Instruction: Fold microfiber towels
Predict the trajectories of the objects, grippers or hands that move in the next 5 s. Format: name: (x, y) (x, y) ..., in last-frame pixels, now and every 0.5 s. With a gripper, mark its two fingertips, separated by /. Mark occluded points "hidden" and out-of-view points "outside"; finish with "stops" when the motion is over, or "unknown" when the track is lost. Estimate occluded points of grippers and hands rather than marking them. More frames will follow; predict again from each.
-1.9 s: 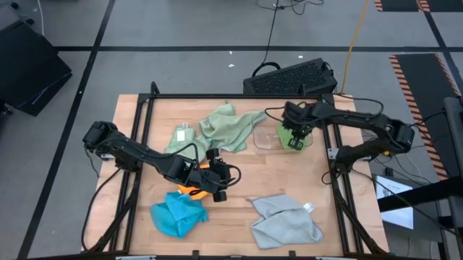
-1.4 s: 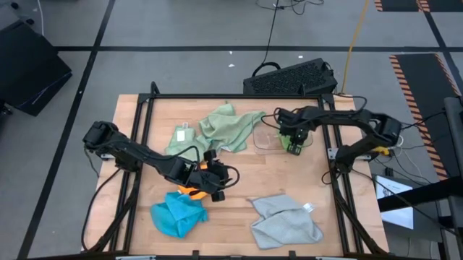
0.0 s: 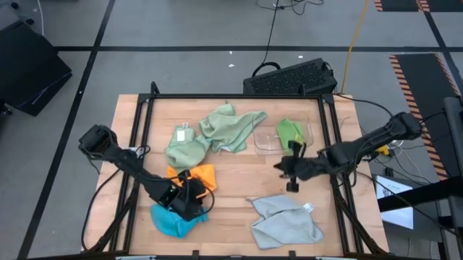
blue microfiber towel: (178, 214) (178, 214) (179, 216) (186, 215) (193, 215) (198, 213) (200, 211) (205, 208) (214, 202) stops
robot's left gripper: (202, 187)/(205, 196) (197, 188)/(200, 197) (197, 210)/(198, 219) (198, 216)/(199, 223) (207, 199)/(207, 200) (213, 186)/(213, 187) (216, 187)/(216, 189) (213, 181)/(214, 182) (209, 165)/(209, 166) (219, 174)/(219, 175) (218, 182)/(218, 182)
robot's right gripper: (274, 167)/(274, 167) (266, 186)/(266, 186) (264, 188)/(264, 188) (262, 188)/(262, 188) (254, 185)/(254, 185) (229, 194)/(229, 185) (222, 189)/(222, 187) (233, 194)/(233, 194) (246, 201)/(245, 199) (249, 195)/(249, 184) (234, 187)/(236, 174)

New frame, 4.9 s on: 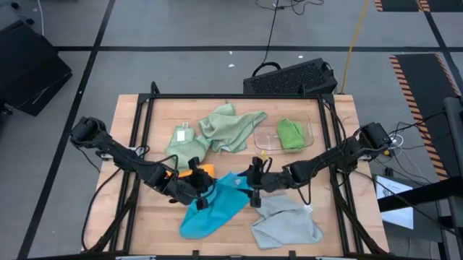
blue microfiber towel: (215, 204) (215, 204) (215, 205) (216, 205) (224, 204) (229, 203) stops
orange microfiber towel: (193, 180) (193, 180) (193, 180) (193, 180) (193, 180) (193, 179) (193, 177) (191, 170) stops
robot's left gripper: (218, 181)/(218, 181) (217, 183)/(218, 183) (219, 184)/(219, 184) (221, 185)/(221, 186) (221, 184)/(222, 193) (203, 187)/(205, 195) (200, 191)/(201, 194) (187, 169)/(189, 172) (193, 171)/(195, 175) (196, 190)/(198, 193) (194, 185)/(200, 191)
robot's right gripper: (236, 188)/(237, 175) (233, 181)/(233, 171) (232, 187)/(229, 177) (233, 182)/(233, 181) (256, 175)/(256, 175) (263, 172)/(263, 172) (268, 168)/(268, 168) (270, 172)/(270, 172) (272, 176)/(272, 175) stops

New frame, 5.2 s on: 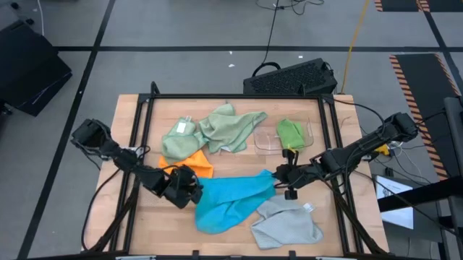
blue microfiber towel: (229, 199) (229, 199) (231, 184) (231, 188) (232, 191) (232, 193) stops
robot's left gripper: (196, 181)/(203, 187) (201, 176)/(201, 176) (195, 161)/(195, 161) (195, 181)/(195, 181) (197, 183)/(197, 185) (199, 189)/(199, 190) (195, 199)/(195, 199) stops
robot's right gripper: (272, 176)/(272, 176) (268, 176)/(268, 176) (264, 156)/(264, 156) (265, 162)/(265, 162) (264, 170)/(264, 170) (265, 178)/(265, 178) (268, 183)/(268, 183) (270, 186)/(269, 181) (273, 192)/(272, 189) stops

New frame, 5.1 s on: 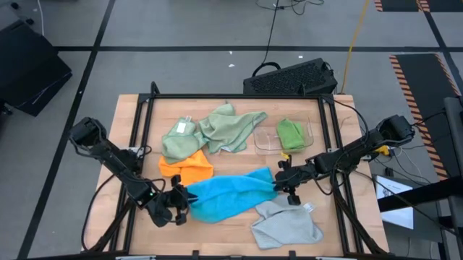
robot's left gripper: (198, 198)/(198, 201) (197, 200)/(196, 209) (196, 198)/(196, 199) (193, 178)/(193, 179) (196, 183)/(196, 183) (199, 191)/(199, 191) (188, 198)/(188, 198) (188, 174)/(188, 174) (187, 174)/(187, 174) (185, 181)/(185, 181) (185, 194)/(185, 195)
robot's right gripper: (274, 190)/(274, 190) (274, 190)/(274, 190) (272, 186)/(272, 186) (271, 168)/(271, 168) (272, 161)/(272, 161) (270, 164)/(270, 164) (275, 170)/(275, 170) (268, 160)/(268, 160) (265, 160)/(265, 160) (260, 161)/(260, 161) (259, 174)/(259, 174)

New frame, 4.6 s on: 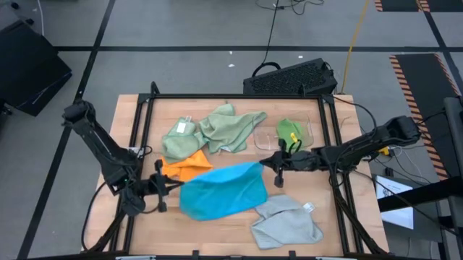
robot's left gripper: (185, 184)/(185, 184) (185, 196)/(185, 196) (183, 200)/(183, 200) (181, 203)/(181, 203) (183, 209)/(183, 209) stops
robot's right gripper: (259, 162)/(259, 162) (259, 176)/(259, 176) (261, 184)/(261, 183) (262, 184)/(262, 184) (263, 190)/(263, 188) (264, 196)/(263, 191) (269, 198)/(267, 195) (269, 196)/(267, 190) (266, 191)/(266, 191) (265, 194)/(265, 194) (267, 199)/(266, 197)

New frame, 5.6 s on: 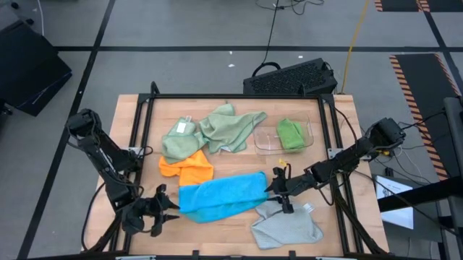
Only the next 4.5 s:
robot's left gripper: (181, 209)/(180, 217) (184, 190)/(186, 198) (188, 202)/(188, 213) (187, 205)/(187, 211) (191, 216)/(191, 216) (194, 209)/(194, 212) (188, 205)/(188, 215) (182, 207)/(182, 213) (188, 207)/(188, 215) (200, 210)/(200, 211)
robot's right gripper: (266, 199)/(264, 192) (260, 193)/(259, 186) (261, 193)/(260, 186) (261, 193)/(260, 186) (260, 191)/(260, 184) (260, 191)/(260, 184) (260, 191)/(260, 184) (258, 191)/(258, 184) (255, 192)/(255, 185) (252, 195)/(253, 189)

